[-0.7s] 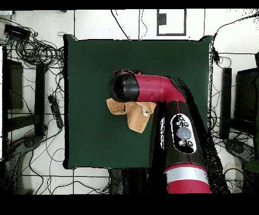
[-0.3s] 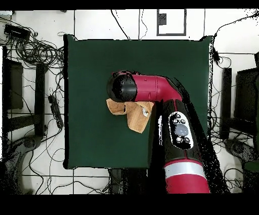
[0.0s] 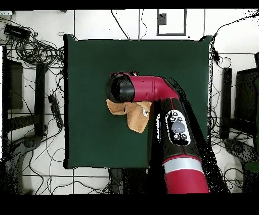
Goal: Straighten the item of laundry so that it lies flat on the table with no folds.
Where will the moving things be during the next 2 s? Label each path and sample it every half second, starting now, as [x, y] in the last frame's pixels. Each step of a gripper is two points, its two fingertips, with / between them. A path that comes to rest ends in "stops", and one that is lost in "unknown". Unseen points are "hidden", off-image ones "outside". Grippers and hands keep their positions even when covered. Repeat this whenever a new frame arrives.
gripper: [124, 75]/[132, 75] [125, 73]/[133, 72] [132, 72]/[141, 72] [135, 72]/[144, 72] [134, 73]/[143, 73]

